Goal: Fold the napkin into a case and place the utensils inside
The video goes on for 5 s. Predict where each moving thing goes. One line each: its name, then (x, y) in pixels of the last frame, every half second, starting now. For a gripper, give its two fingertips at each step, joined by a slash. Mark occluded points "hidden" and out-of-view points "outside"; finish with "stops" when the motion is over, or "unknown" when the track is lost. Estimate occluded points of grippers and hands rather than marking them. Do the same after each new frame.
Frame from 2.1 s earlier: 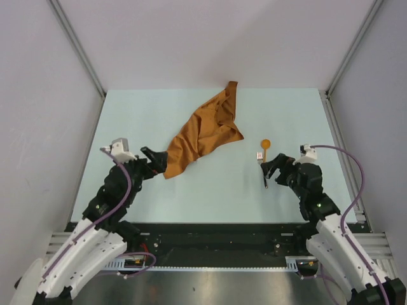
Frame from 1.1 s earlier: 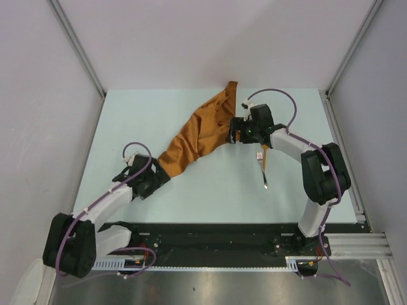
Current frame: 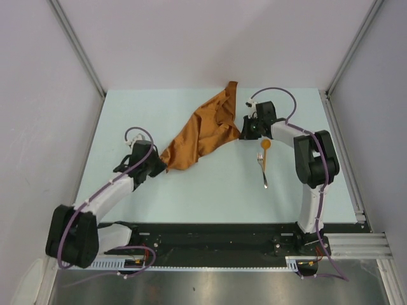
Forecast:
orange cloth napkin: (204, 131) (191, 143) (202, 163) (195, 176) (198, 168) (198, 168) (198, 168) (195, 164) (191, 158) stops
robot's left gripper: (166, 165)/(166, 165) (133, 112)/(133, 112) (106, 107)/(106, 107) (146, 123)/(146, 123) (133, 112)/(148, 101) (154, 146)/(166, 137) (154, 135)/(161, 125) (154, 118)/(160, 107) (149, 114)/(158, 104) (138, 138)/(151, 126) (120, 195)/(132, 181)
robot's right gripper: (240, 138)/(240, 138) (265, 100)/(265, 100) (288, 105)/(288, 105) (246, 109)/(246, 109) (233, 104)/(247, 106) (223, 129)/(237, 130) (223, 125)/(235, 127) (225, 107)/(234, 112) (222, 100)/(232, 106) (226, 114)/(244, 118) (235, 169)/(252, 172)

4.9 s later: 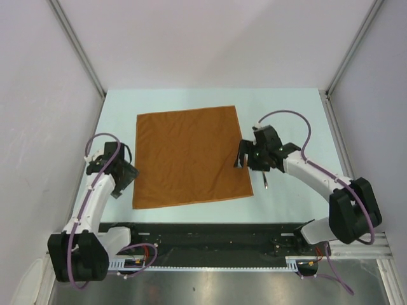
robot's left gripper: (120, 193)/(133, 178) (119, 208)/(128, 195) (120, 208)/(128, 195) (118, 208)/(127, 194) (118, 213)/(130, 198) (123, 215)/(132, 203) (128, 213)/(135, 203) (136, 203)/(136, 203) (133, 196)/(133, 196) (134, 187)/(134, 187) (139, 187)/(139, 187)
robot's right gripper: (235, 166)/(252, 169) (250, 191)/(258, 193) (249, 192)/(257, 195) (249, 191)/(250, 191) (247, 179)/(247, 179) (246, 179)/(246, 179) (248, 177)/(248, 177) (249, 179)/(249, 179) (249, 176)/(249, 176) (252, 179)/(252, 179) (249, 200)/(254, 202)

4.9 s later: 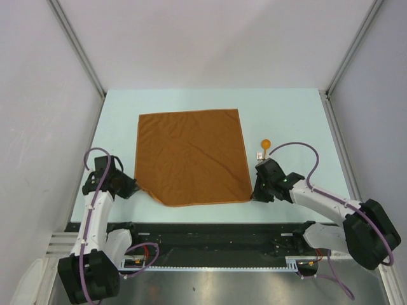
orange cloth napkin: (192, 158) (192, 158) (192, 158) (187, 140) (187, 148) (191, 163) (191, 165) (189, 164) (189, 170) (188, 176) (188, 178)
robot's left gripper: (138, 188)/(138, 188) (141, 189)/(141, 189) (142, 188)/(142, 188) (120, 137)/(120, 137) (65, 107)/(65, 107) (116, 99)/(116, 99) (143, 112)/(143, 112) (139, 110)/(139, 110) (134, 137)/(134, 137) (130, 179)/(130, 179) (126, 185)/(126, 185)
robot's right gripper: (251, 198)/(253, 199) (248, 198)/(255, 200) (250, 195)/(250, 195) (253, 136)/(253, 136) (298, 123)/(298, 123) (265, 104)/(265, 104) (246, 115)/(246, 115) (243, 114)/(243, 114) (242, 137)/(242, 137) (242, 170)/(242, 170) (244, 184)/(244, 184)

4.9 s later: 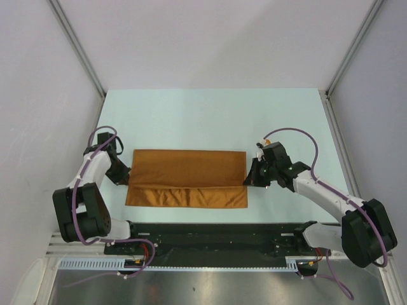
robot's left gripper: (126, 184)/(126, 184) (127, 192)/(127, 192) (127, 194)/(127, 194) (124, 195)/(124, 195) (125, 198)/(125, 198) (125, 198)/(125, 198) (126, 200)/(126, 200) (124, 202)/(124, 202) (114, 208)/(126, 193) (144, 162)/(156, 155) (179, 155)/(184, 154)
robot's right gripper: (244, 184)/(244, 184) (244, 194)/(244, 194) (243, 198)/(243, 198) (245, 201)/(245, 201) (243, 204)/(243, 204) (243, 205)/(243, 205) (243, 205)/(243, 205) (243, 205)/(244, 205) (240, 200)/(249, 202) (242, 166)/(255, 169) (240, 162)/(248, 164)

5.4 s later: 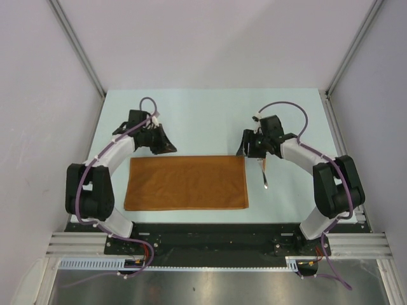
orange cloth napkin: (187, 183) (187, 183) (187, 183) (187, 183) (187, 183) (187, 183) (187, 183) (187, 183) (189, 183) (203, 181) (213, 179)
robot's left gripper: (176, 150)/(176, 150) (148, 155)/(148, 155) (144, 158)/(144, 158) (137, 157)/(137, 157) (127, 156)/(127, 156) (156, 147)/(161, 146) (175, 165)/(186, 165) (175, 165)/(186, 166) (176, 167)/(187, 167) (180, 168)/(191, 168) (182, 169)/(192, 168)
robot's right gripper: (237, 155)/(247, 156) (235, 156)/(235, 156) (236, 157)/(236, 157) (236, 157)/(236, 157) (239, 153)/(239, 153) (232, 154)/(248, 153) (233, 184)/(248, 183) (234, 185)/(248, 185) (238, 184)/(241, 184) (255, 171)/(255, 171) (258, 159)/(258, 159)

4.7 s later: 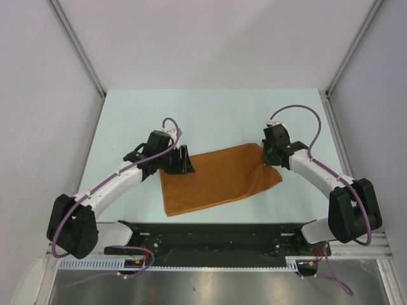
orange cloth napkin: (217, 179) (208, 180) (197, 184) (192, 185) stops
robot's left gripper: (184, 171)/(194, 170) (164, 160)/(174, 157) (156, 167)/(166, 164) (156, 169)/(166, 165) (156, 170)/(166, 166) (156, 170)/(166, 166) (156, 170)/(166, 166) (153, 169)/(164, 165) (169, 169)/(179, 165) (158, 169)/(168, 163) (156, 167)/(167, 162)
robot's right gripper: (267, 161)/(267, 161) (228, 159)/(228, 159) (188, 181)/(188, 181) (180, 181)/(180, 181) (178, 182)/(178, 182) (175, 181)/(175, 181) (175, 183)/(175, 183) (177, 184)/(190, 183) (189, 170)/(198, 170) (184, 179)/(192, 178) (181, 183)/(190, 180)

